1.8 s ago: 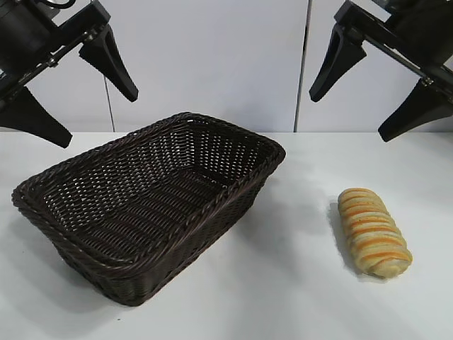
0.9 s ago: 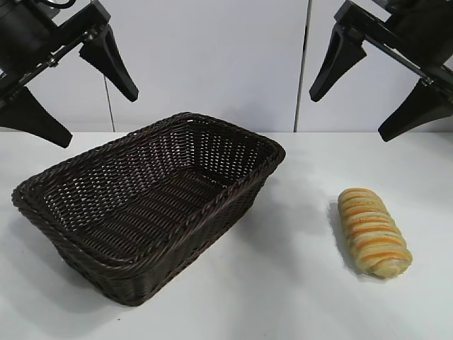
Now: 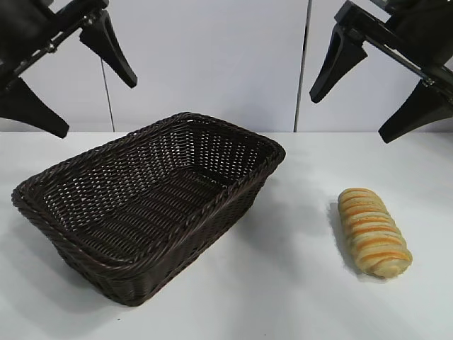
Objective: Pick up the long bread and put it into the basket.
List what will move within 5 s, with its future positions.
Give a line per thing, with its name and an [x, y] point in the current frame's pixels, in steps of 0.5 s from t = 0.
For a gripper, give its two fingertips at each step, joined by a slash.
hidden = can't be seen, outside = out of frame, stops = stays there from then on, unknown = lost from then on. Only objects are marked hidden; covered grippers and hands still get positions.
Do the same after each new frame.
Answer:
dark brown wicker basket: [149, 203] [149, 203] [159, 203] [172, 203] [183, 201] [191, 197] [198, 192] [205, 191] stops
left gripper: [134, 86]/[64, 135] [86, 163]/[11, 200] [82, 206]/[23, 227] [90, 241]/[53, 245] [97, 261]/[77, 253] [104, 233]/[83, 229] [111, 205]/[90, 204] [123, 187]/[96, 188] [133, 158]/[79, 167] outside outside

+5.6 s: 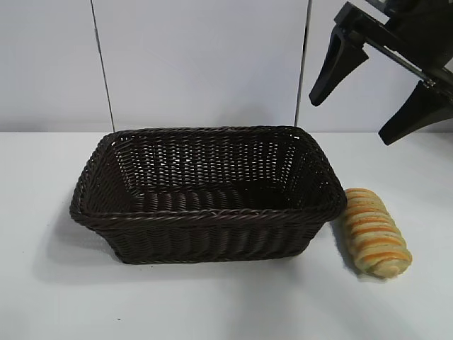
long striped bread: [374, 233] [374, 233] [374, 233] [374, 233] [374, 233] [377, 231] [384, 207] [398, 135] [336, 121] [251, 138] [219, 182]
right gripper: [314, 104]/[384, 143] [314, 105]/[384, 142] [317, 108]/[386, 142] [375, 151]/[445, 150] [373, 192]/[445, 190] [374, 214]/[415, 211] [379, 203]/[397, 200] [390, 128]/[407, 125] [328, 114]/[344, 111] [245, 134]/[258, 124] [223, 183]/[232, 171]

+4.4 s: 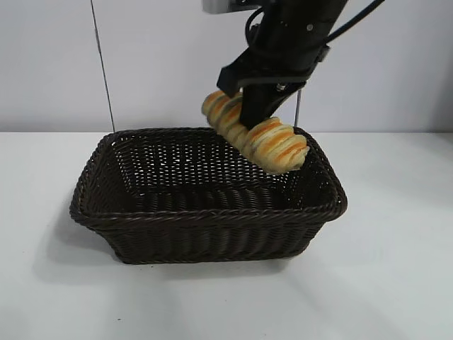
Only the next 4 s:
long striped bread: [255, 132] [221, 179] [212, 195] stops
right gripper: [248, 127]/[261, 118] [225, 181]/[233, 170] [208, 183]/[225, 164] [291, 100]/[334, 89] [374, 17]/[444, 14] outside outside outside outside

